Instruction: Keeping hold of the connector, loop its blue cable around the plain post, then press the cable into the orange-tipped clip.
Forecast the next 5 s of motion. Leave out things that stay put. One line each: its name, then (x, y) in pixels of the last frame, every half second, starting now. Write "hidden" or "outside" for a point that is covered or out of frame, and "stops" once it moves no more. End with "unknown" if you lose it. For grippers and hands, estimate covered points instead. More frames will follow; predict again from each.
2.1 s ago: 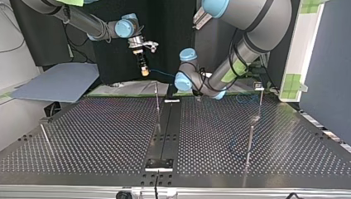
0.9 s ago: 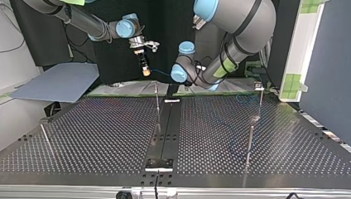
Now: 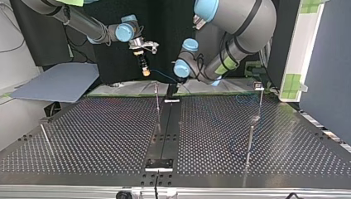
blue cable with connector: (222, 110) (222, 110) (222, 110) (221, 110) (220, 110) (220, 110) (219, 110) (218, 109) (217, 109) stops
robot's left gripper: (179, 84) (177, 84) (179, 85) (178, 83) (176, 81) (177, 82) (175, 81) (173, 80) (170, 82) (169, 83) (168, 85)
robot's right gripper: (147, 72) (147, 72) (144, 73) (140, 75) (137, 76) (137, 77) (135, 78) (132, 79) (128, 80) (125, 80) (122, 80)

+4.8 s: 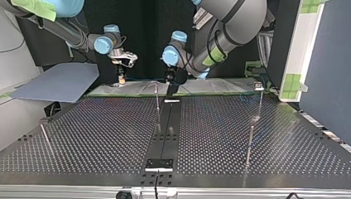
robot's left gripper: (168, 84) (169, 83) (169, 89) (167, 98) (168, 102) (169, 102) (172, 100) (170, 98) (166, 88) (162, 69) (162, 72)
robot's right gripper: (123, 80) (122, 80) (121, 83) (121, 89) (120, 94) (121, 95) (121, 95) (122, 94) (124, 92) stops

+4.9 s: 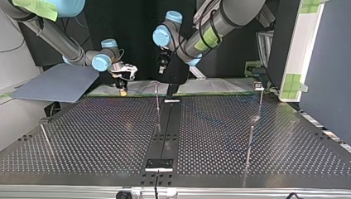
blue cable with connector: (216, 113) (216, 113) (216, 113) (216, 113) (217, 113) (218, 112) (220, 111) stops
robot's left gripper: (163, 69) (162, 74) (160, 77) (160, 77) (163, 74) (165, 69) (167, 68) (168, 70) (169, 73) (173, 74) (175, 79)
robot's right gripper: (124, 92) (124, 92) (124, 92) (124, 92) (126, 88) (132, 80) (136, 76) (135, 73) (137, 72) (140, 72) (143, 72)

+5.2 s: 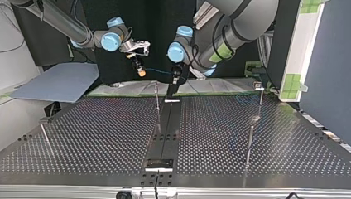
robot's right gripper: (143, 72) (143, 72) (143, 72) (141, 72) (141, 72) (139, 73) (138, 74) (136, 75) (135, 77) (134, 77) (130, 81)

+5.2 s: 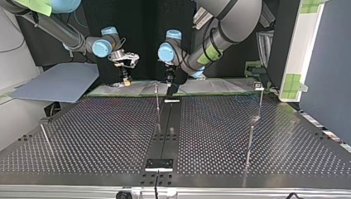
robot's left gripper: (169, 86) (166, 86) (166, 91) (168, 92) (168, 96) (169, 102) (171, 107) (172, 107) (171, 102) (169, 97) (168, 92)
robot's right gripper: (128, 82) (125, 83) (122, 85) (120, 87) (121, 88) (119, 94) (118, 100) stops

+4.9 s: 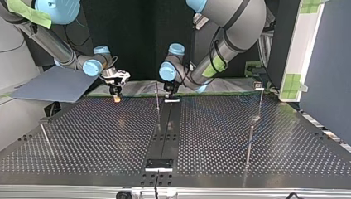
robot's left gripper: (168, 94) (164, 86) (161, 84) (160, 84) (166, 83) (166, 83) (169, 82) (172, 83) (174, 80) (179, 72) (184, 65)

